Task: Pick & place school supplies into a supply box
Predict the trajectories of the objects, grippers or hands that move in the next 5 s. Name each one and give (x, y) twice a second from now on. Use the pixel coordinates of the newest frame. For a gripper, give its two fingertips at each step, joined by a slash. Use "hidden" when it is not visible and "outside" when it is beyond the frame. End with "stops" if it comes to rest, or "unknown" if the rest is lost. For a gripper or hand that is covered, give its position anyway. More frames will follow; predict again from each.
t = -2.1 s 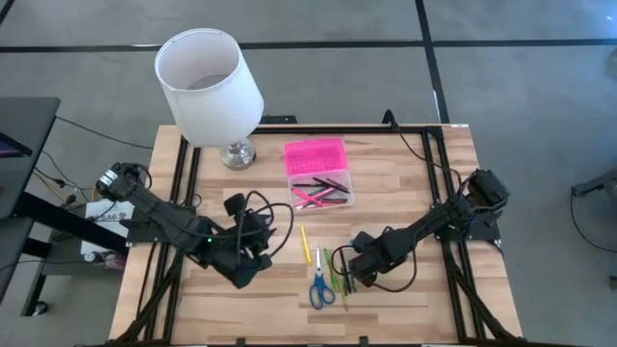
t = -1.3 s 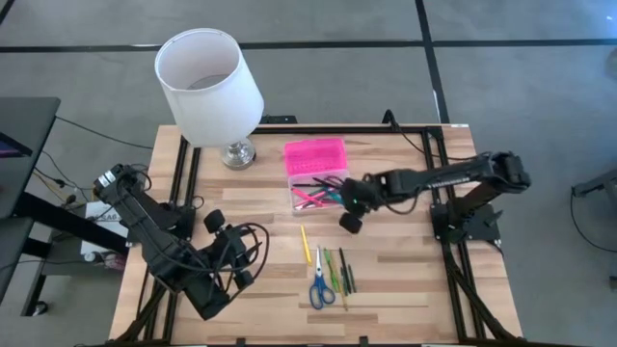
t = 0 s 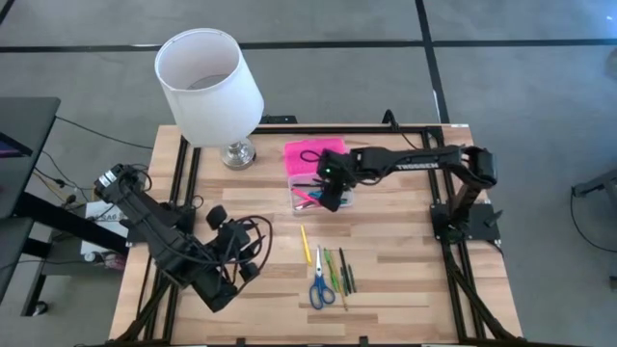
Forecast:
robot's left gripper: (258, 225)/(264, 236) (262, 211)/(269, 221) (274, 207)/(281, 216) (294, 233)/(298, 243) (298, 236)/(298, 247) (307, 238)/(302, 247) (309, 242)/(302, 249) (309, 238)/(303, 245) (308, 240)/(302, 247) (299, 246)/(294, 253) (291, 256)/(290, 258)
robot's right gripper: (326, 191)/(329, 185) (328, 191)/(330, 183) (350, 197)/(352, 188) (371, 215)/(374, 206) (382, 238)/(385, 229) (386, 255)/(388, 247) (384, 252)/(386, 244) (384, 249)/(387, 241) stops

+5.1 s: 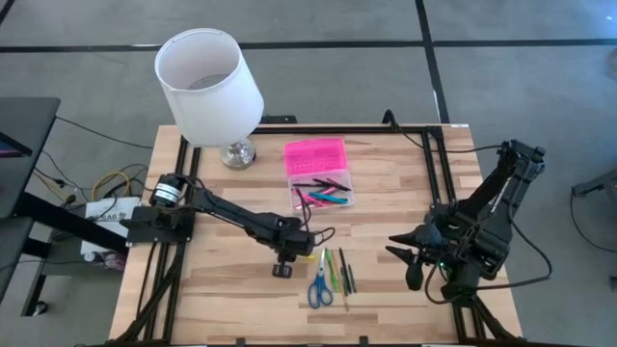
yellow marker: (297, 254) (295, 249) (300, 236) (313, 203) (320, 202) stops
robot's left gripper: (289, 257)/(289, 259) (288, 255)/(288, 257) (295, 240)/(296, 241) (310, 203)/(311, 204) (313, 185)/(317, 193) (315, 205)/(317, 217) (291, 228)/(290, 242) (276, 219)/(278, 233) stops
robot's right gripper: (386, 247)/(389, 239) (386, 247)/(389, 239) (386, 246)/(389, 239) (386, 247)/(389, 239) (385, 248)/(388, 240) (386, 252)/(389, 245) (368, 262)/(373, 256) (364, 266)/(369, 261) (362, 267)/(367, 262) (361, 269)/(366, 263) (354, 276)/(359, 271)

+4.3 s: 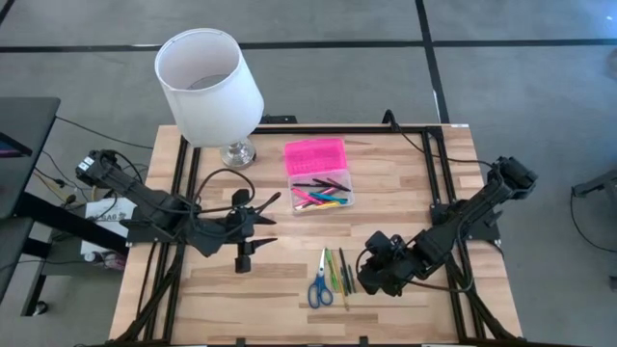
robot's left gripper: (277, 224)/(277, 239) (277, 224)/(278, 238) (277, 222)/(278, 236) (278, 221)/(279, 235) (278, 218)/(279, 232) (278, 215)/(279, 229) (279, 210)/(281, 224) stops
robot's right gripper: (362, 267)/(367, 262) (358, 271)/(362, 266) (354, 284)/(359, 279) (352, 281)/(357, 278) (350, 274)/(356, 271) (353, 279)/(359, 275) (366, 282)/(369, 280) (372, 287)/(374, 286) (375, 285)/(376, 284) (374, 282)/(374, 281) (368, 256)/(368, 256)

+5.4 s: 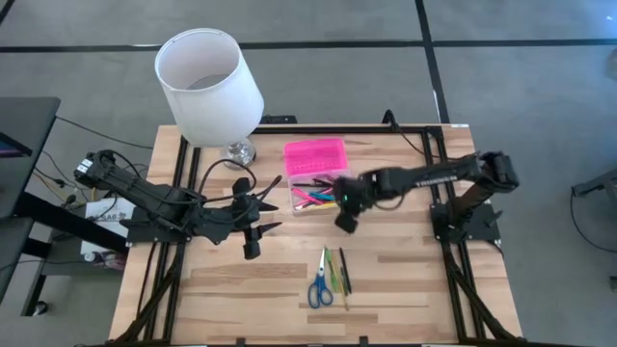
blue-handled scissors: (320, 283) (320, 283) (320, 283) (320, 283) (320, 283) (316, 281) (313, 278) (301, 273) (286, 267) stops
robot's left gripper: (280, 209)/(282, 222) (280, 209)/(282, 222) (280, 212)/(282, 225) (299, 247)/(299, 260) (319, 277)/(318, 287) (336, 286)/(335, 296) (330, 285)/(329, 293) (310, 283)/(309, 292) (296, 270)/(295, 279) (296, 265)/(300, 274) (277, 275)/(283, 280)
robot's right gripper: (344, 210)/(344, 210) (332, 192)/(333, 191) (328, 194)/(332, 185) (337, 220)/(340, 210) (369, 243)/(373, 234) (397, 262)/(400, 253) (403, 268)/(406, 260) (402, 264)/(405, 256) (399, 259)/(403, 250) (399, 258)/(402, 249) (397, 254)/(400, 245)

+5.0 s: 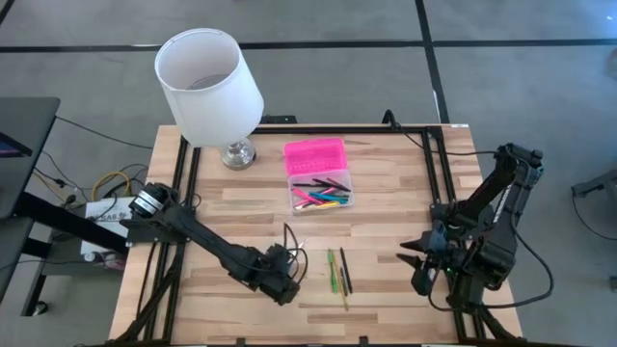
blue-handled scissors: (284, 266) (284, 266) (285, 270) (285, 272) (286, 274) (287, 275) (289, 275) (293, 277) (293, 277) (289, 269) (295, 242)
robot's left gripper: (278, 274)/(284, 279) (274, 278)/(280, 284) (274, 278)/(280, 284) (276, 271)/(280, 278) (279, 266)/(279, 275) (279, 266)/(279, 273) (280, 266)/(280, 272) (280, 266)/(280, 272) (279, 266)/(279, 272) (274, 258)/(275, 264) (277, 257)/(277, 262)

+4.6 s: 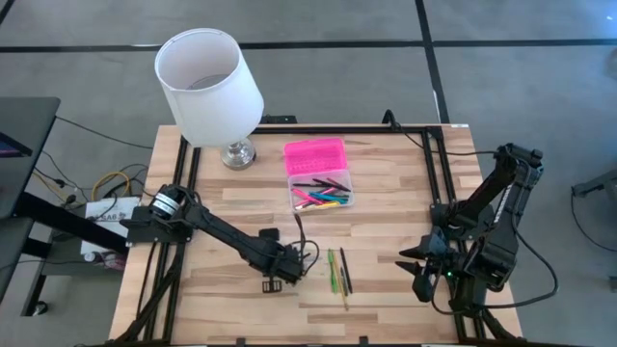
blue-handled scissors: (287, 267) (298, 232) (308, 198) (317, 183) (320, 179) (317, 184) stops
robot's left gripper: (273, 258)/(274, 264) (279, 251)/(280, 257) (297, 211)/(300, 216) (311, 182)/(313, 187) (311, 175)/(311, 181) (304, 180)/(304, 185) (303, 178)/(303, 188) (318, 184)/(318, 196) (328, 235)/(326, 250) (292, 233)/(294, 248) (289, 235)/(292, 252)
robot's right gripper: (396, 262)/(399, 254) (396, 262)/(400, 254) (396, 262)/(399, 254) (396, 262)/(399, 254) (395, 260)/(398, 252) (394, 263)/(398, 255) (394, 262)/(397, 255) (388, 264)/(392, 256) (367, 264)/(372, 259) (346, 265)/(352, 259) (346, 264)/(351, 258)

